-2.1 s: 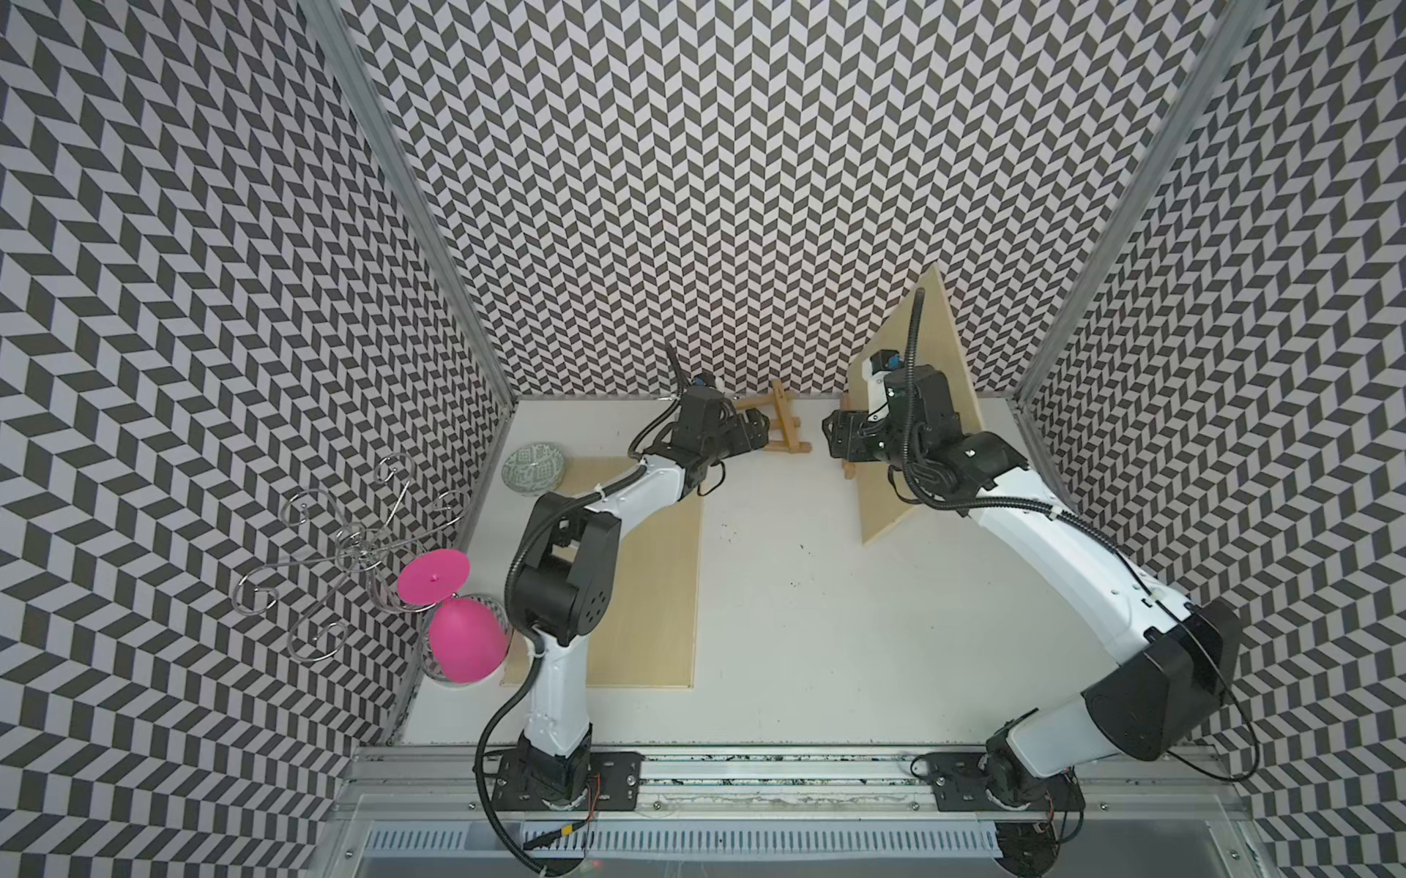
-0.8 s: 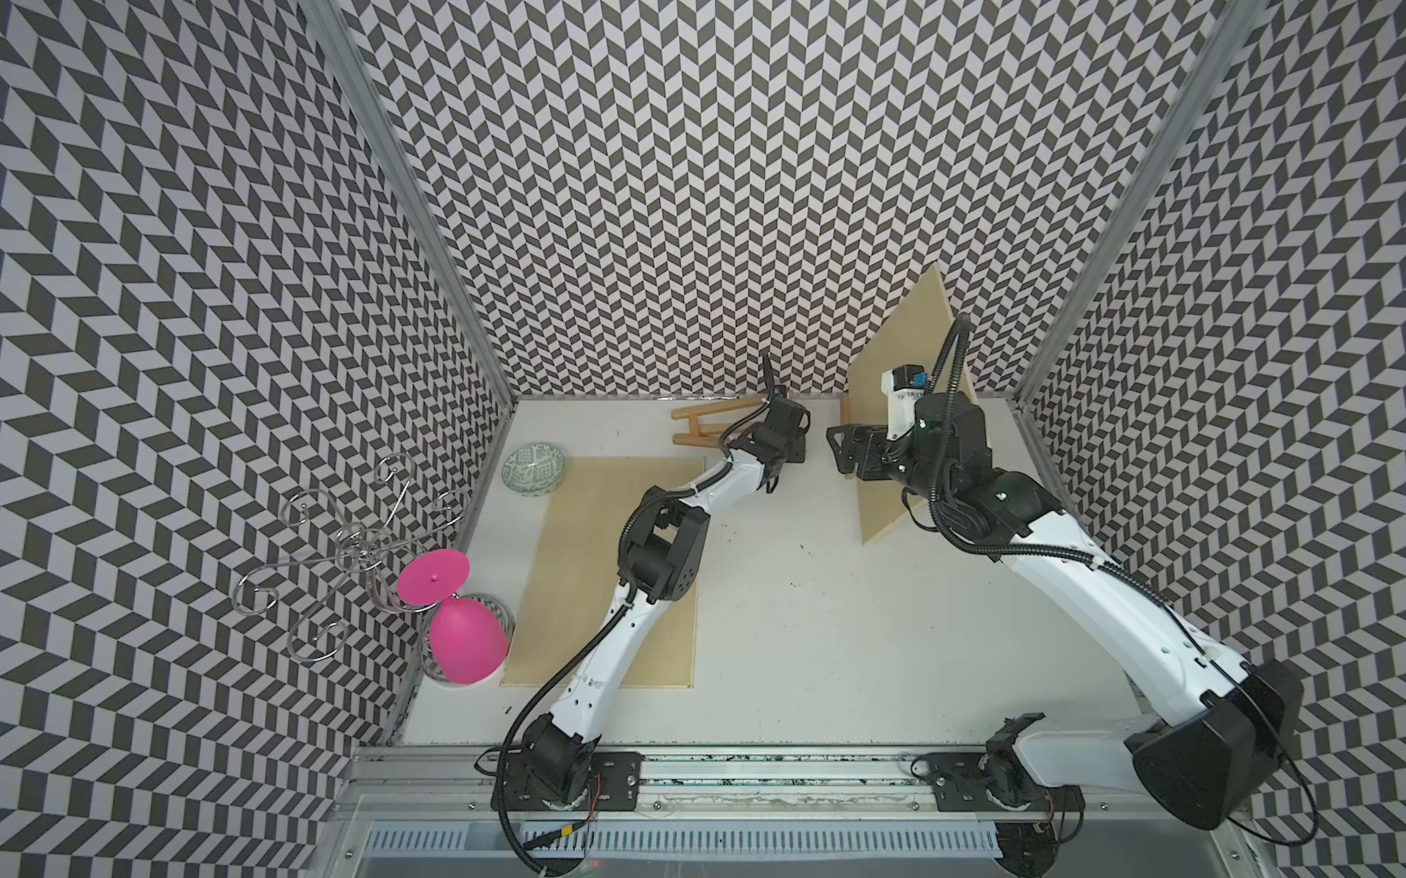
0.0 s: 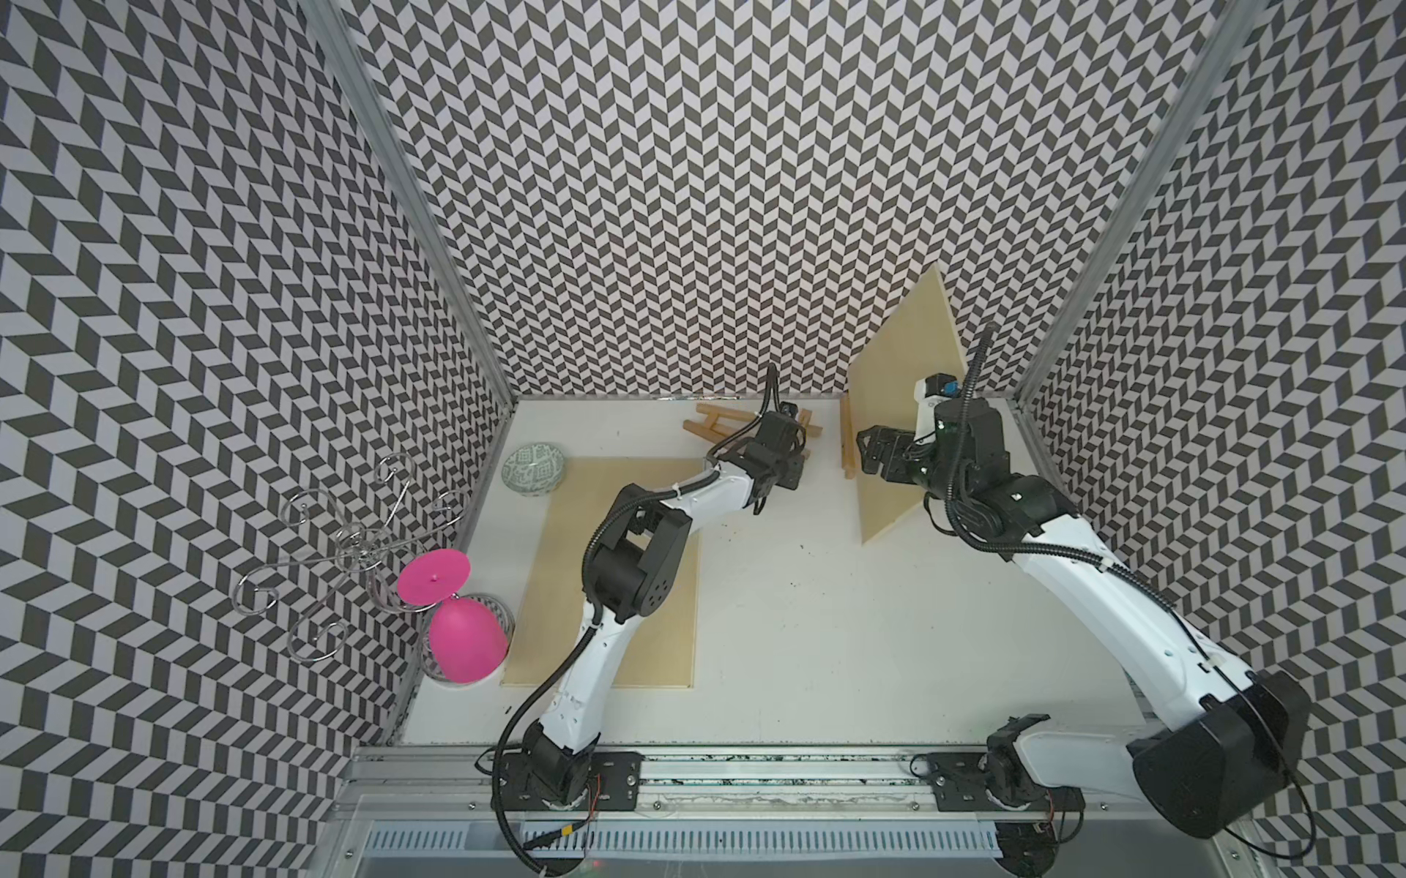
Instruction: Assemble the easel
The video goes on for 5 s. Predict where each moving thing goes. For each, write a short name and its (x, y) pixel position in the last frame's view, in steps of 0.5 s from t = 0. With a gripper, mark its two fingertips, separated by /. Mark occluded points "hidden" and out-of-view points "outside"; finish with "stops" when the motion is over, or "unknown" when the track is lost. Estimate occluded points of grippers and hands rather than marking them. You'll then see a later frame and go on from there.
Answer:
small wooden easel: (751, 428) (758, 446) (764, 450) (764, 473) (796, 491) (810, 494) (833, 480) (855, 452) (855, 451) (855, 457) (852, 478)
left gripper: (802, 435)/(800, 461) (791, 457)/(795, 474) (791, 479)/(797, 489) (772, 516)/(779, 526) (788, 554)/(792, 563) (794, 560)/(800, 571) (765, 523)/(800, 565) (754, 526)/(796, 569) (776, 508)/(816, 551) (782, 492)/(822, 529) (756, 468)/(793, 492)
right gripper: (859, 432)/(861, 452) (885, 435)/(881, 457) (905, 428)/(899, 452) (850, 428)/(853, 451) (797, 451)/(804, 471) (811, 464)/(819, 479) (842, 464)/(851, 473) (862, 444)/(867, 453) (857, 444)/(861, 453) (857, 450)/(861, 459) (859, 472)/(863, 481)

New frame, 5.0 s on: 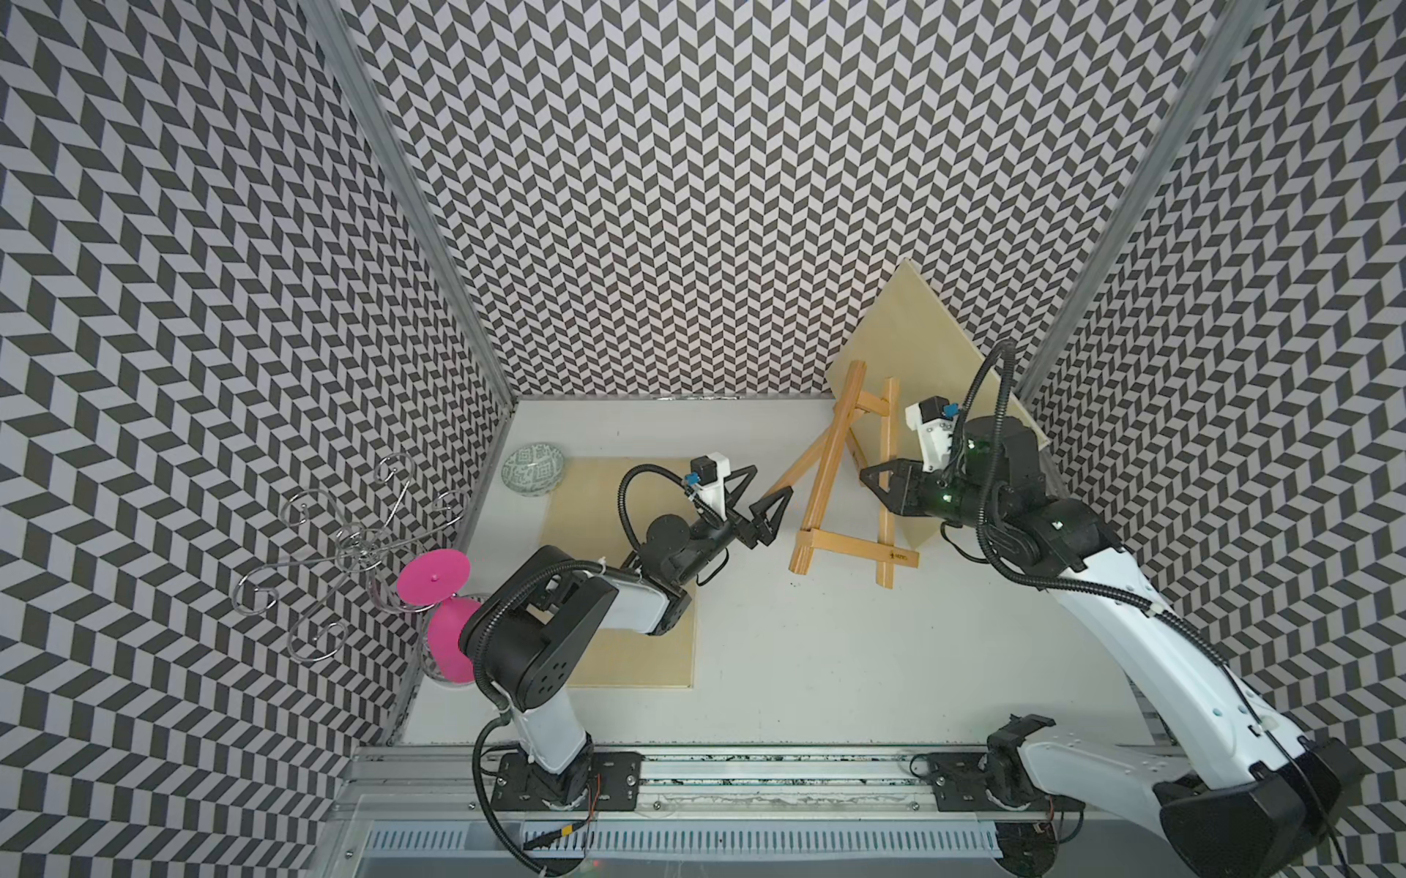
small wooden easel: (852, 479) (852, 461) (818, 451) (800, 447) stops
left gripper: (756, 468)/(793, 492) (732, 465)/(769, 483) (716, 475)/(733, 487) (699, 478)/(705, 486) (682, 473)/(689, 481) (667, 472)/(675, 481) (643, 476)/(654, 495) (605, 488)/(621, 514) (580, 494)/(600, 520) stops
right gripper: (859, 472)/(863, 481) (866, 452)/(870, 461) (825, 451)/(831, 461) (793, 448)/(801, 459) (773, 447)/(782, 458) (770, 445)/(779, 459) (761, 495)/(771, 522) (705, 631)/(737, 663) (666, 694)/(707, 720) (670, 665)/(709, 693) (688, 643)/(725, 669)

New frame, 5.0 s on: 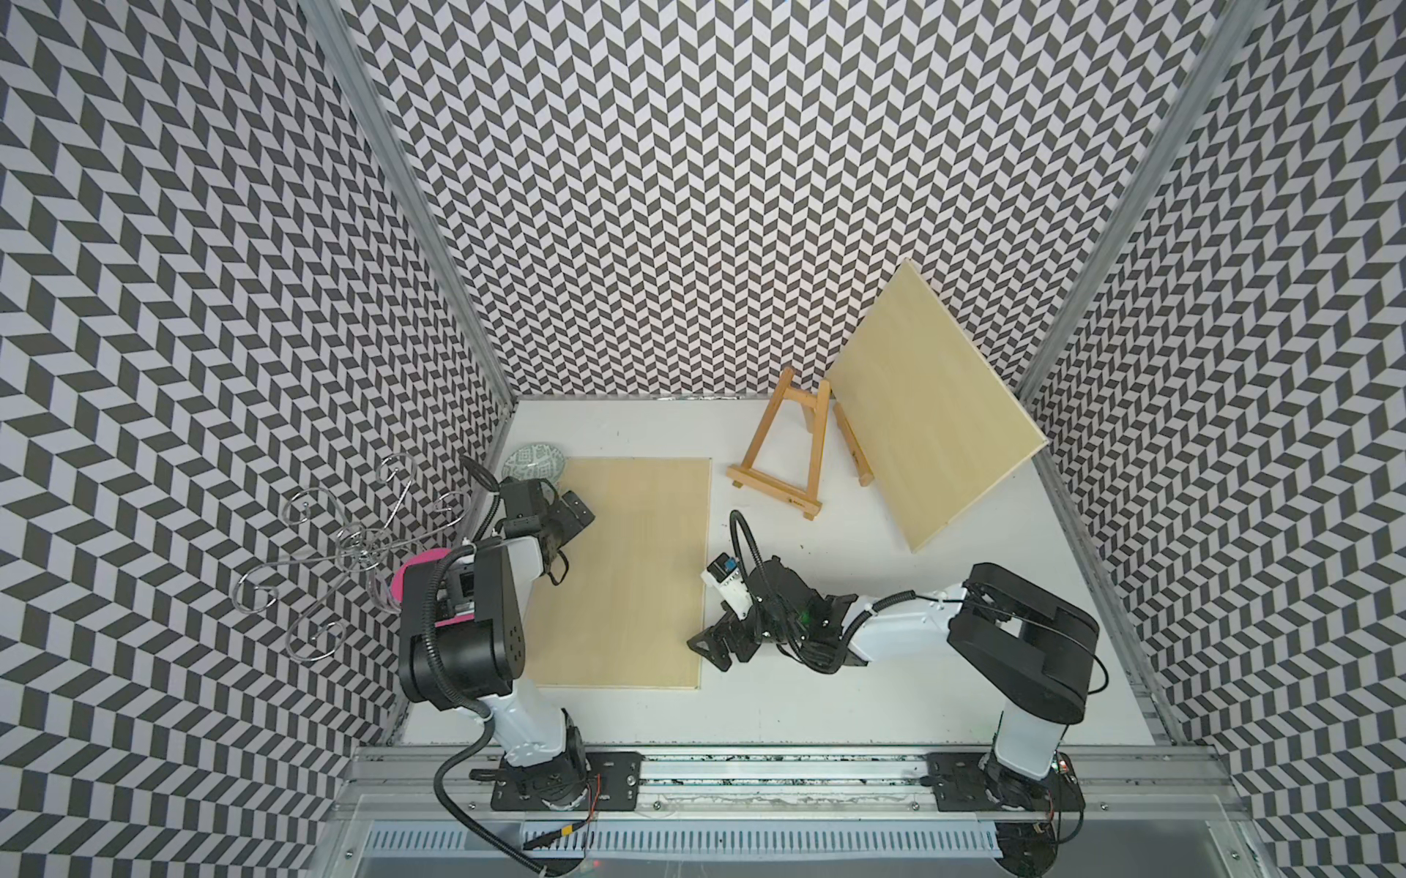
light plywood board: (619, 569) (671, 570) (682, 577) (682, 581) (680, 591) (679, 601) (679, 599) (734, 588) (750, 594) stops
left gripper: (573, 492)/(593, 518) (615, 506)/(635, 533) (624, 528)/(644, 553) (627, 544)/(645, 569) (624, 551)/(643, 576) (622, 555)/(641, 579) (619, 558)/(637, 582) (653, 564)/(672, 575) (658, 568)/(680, 579) stops
right gripper: (688, 643)/(725, 669) (721, 596)/(740, 622) (723, 576)/(740, 598) (719, 556)/(738, 576) (721, 560)/(741, 574) (726, 567)/(753, 583) (729, 555)/(764, 582) (701, 547)/(710, 558) (732, 534)/(752, 554) (773, 526)/(788, 544) (770, 535)/(786, 549)

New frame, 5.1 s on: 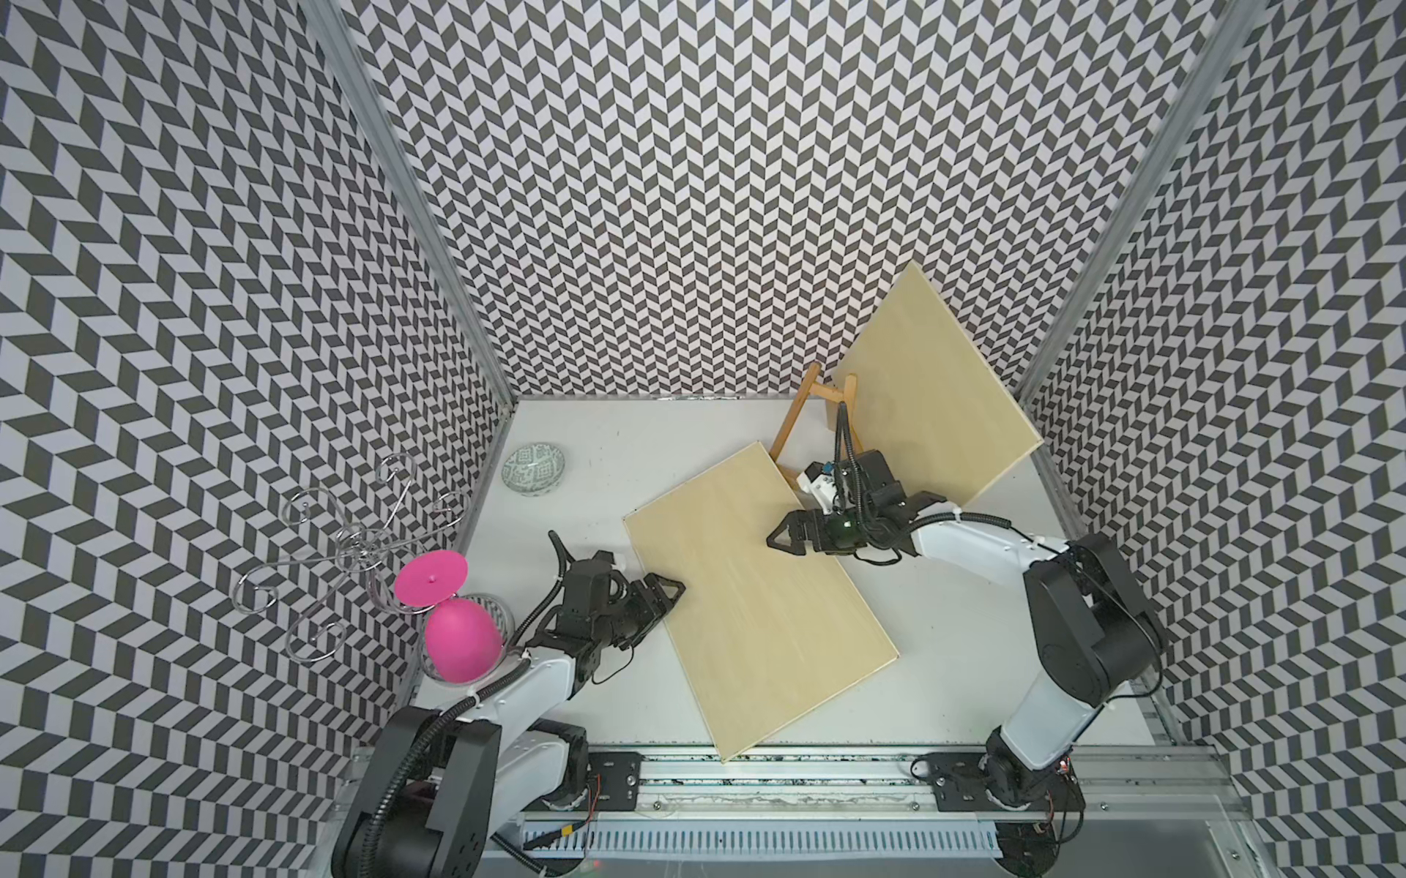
light plywood board: (753, 590) (740, 582) (729, 577) (729, 574) (740, 562) (772, 547) (801, 547) (804, 547) (804, 551) (826, 549) (821, 472)
left gripper: (661, 575)/(683, 586) (659, 575)/(681, 586) (657, 577)/(679, 588) (668, 577)/(692, 586) (688, 574)/(714, 584) (689, 555)/(716, 564) (686, 538)/(710, 545) (681, 516)/(701, 518) (672, 505)/(690, 509) (674, 489)/(694, 487) (682, 484)/(703, 482)
right gripper: (767, 538)/(784, 551) (745, 522)/(762, 533) (718, 527)/(736, 540) (722, 521)/(740, 538) (728, 513)/(744, 534) (752, 507)/(768, 530) (786, 508)/(805, 533) (795, 511)/(819, 538) (800, 514)/(817, 538) (817, 498)/(837, 522) (817, 442)/(841, 471)

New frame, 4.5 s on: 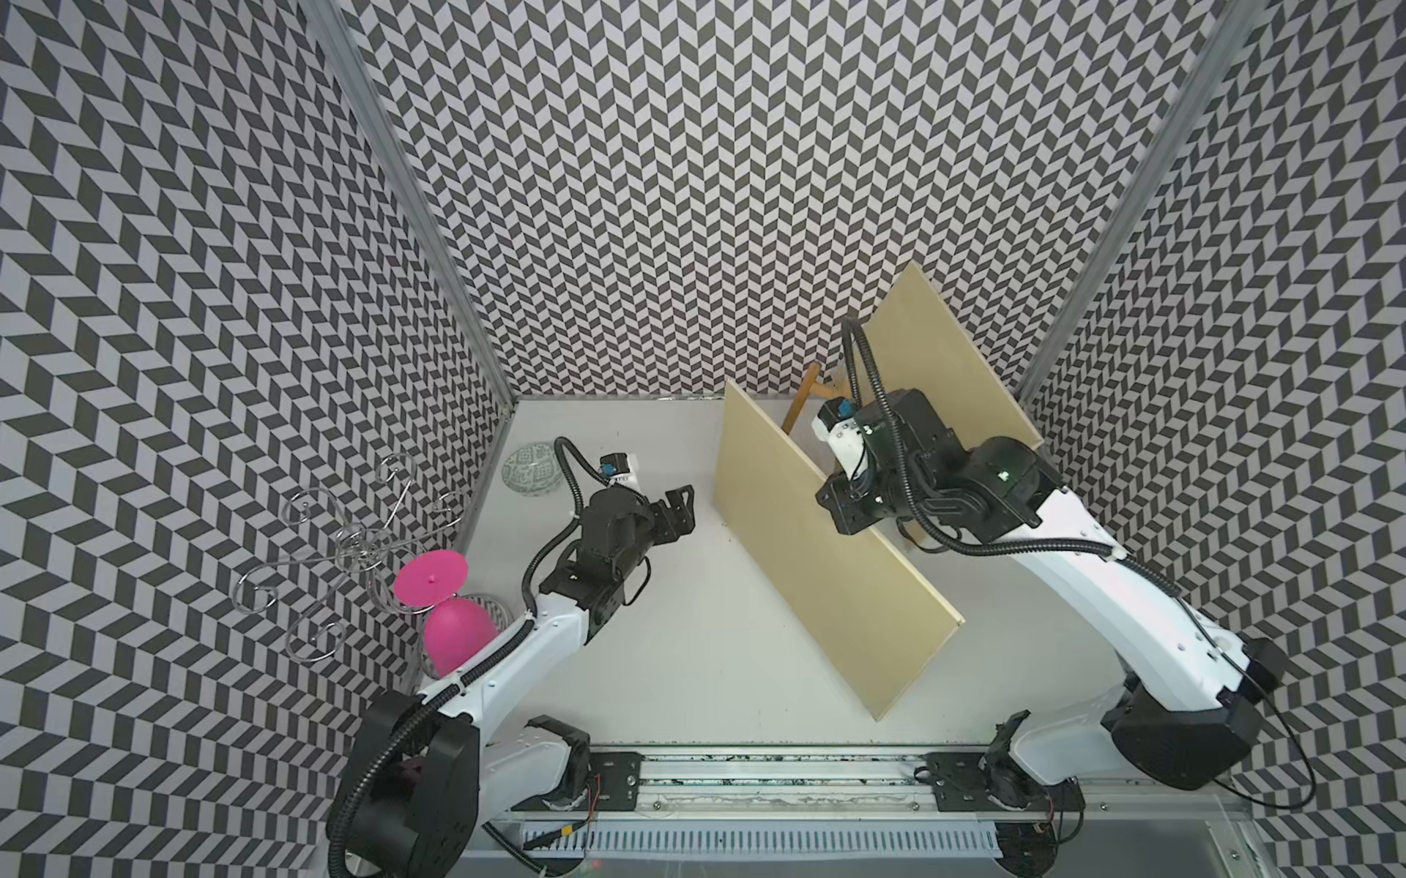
light plywood board: (826, 549) (821, 472) (816, 434) (820, 423) (819, 423) (809, 426) (810, 417) (802, 419) (780, 419) (771, 421) (795, 419)
left gripper: (674, 489)/(694, 487) (682, 484)/(703, 482) (687, 493)/(710, 489) (695, 499)/(719, 495) stops
right gripper: (817, 498)/(837, 522) (817, 442)/(841, 471) (812, 414)/(836, 445) (811, 398)/(835, 431) (811, 396)/(835, 428) (804, 404)/(829, 433) (806, 395)/(830, 425) (797, 398)/(820, 427) (776, 399)/(797, 428) (769, 391)/(789, 417) (793, 382)/(808, 408)

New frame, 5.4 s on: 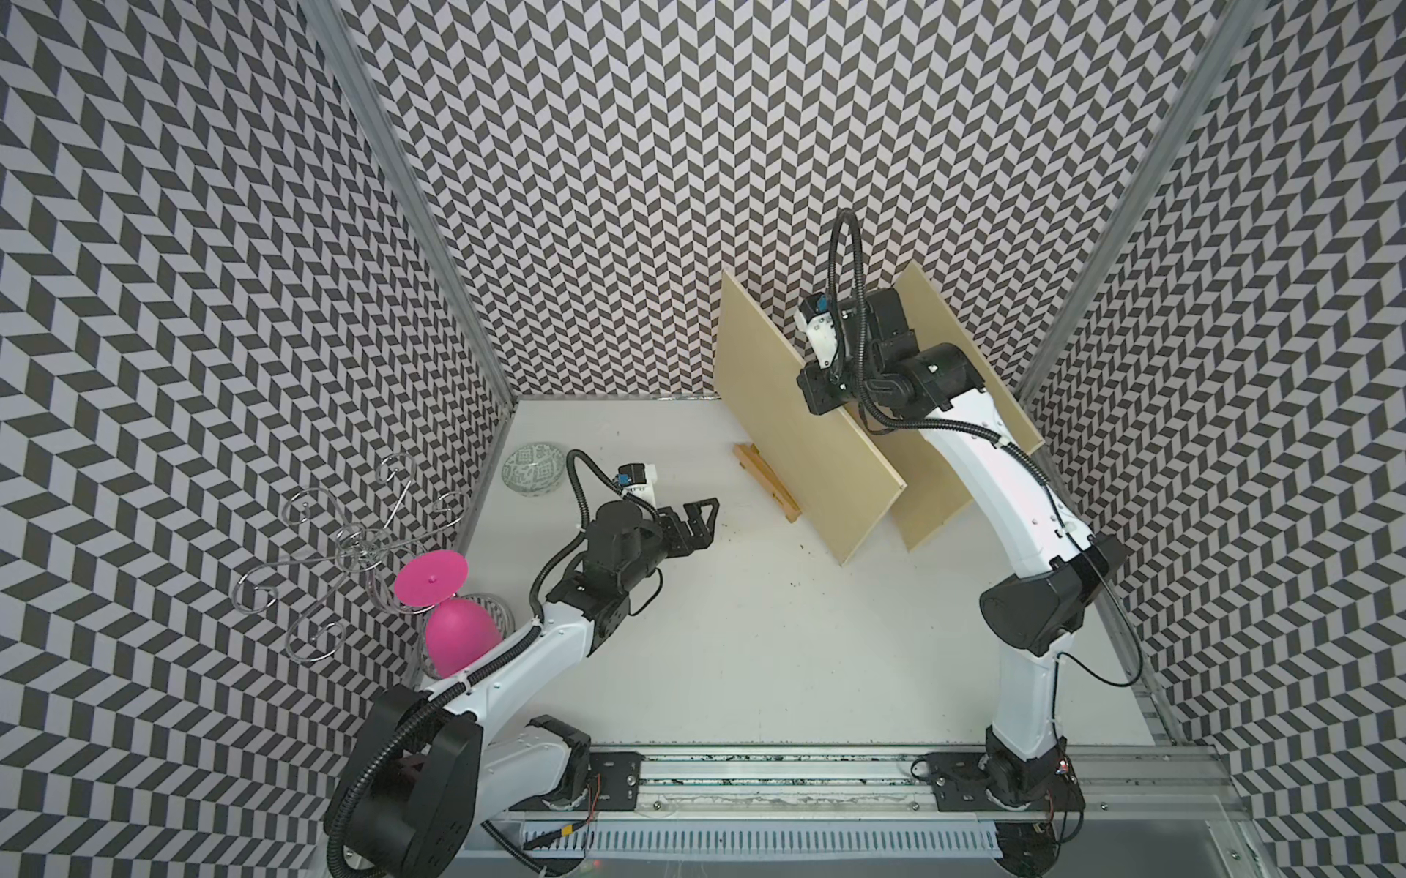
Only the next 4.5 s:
left gripper: (694, 503)/(718, 500) (694, 503)/(718, 499) (694, 503)/(718, 498) (692, 503)/(716, 499) (690, 503)/(714, 500) (659, 491)/(679, 502) (628, 479)/(644, 503) (598, 503)/(624, 498) (582, 507)/(619, 503) (573, 500)/(613, 498)
right gripper: (800, 380)/(815, 406) (803, 365)/(821, 395) (806, 351)/(826, 384) (810, 349)/(828, 385) (813, 347)/(830, 386) (937, 416)/(955, 450) (1061, 485)/(1079, 514) (964, 511)/(951, 542) (949, 509)/(934, 540) (938, 516)/(925, 547)

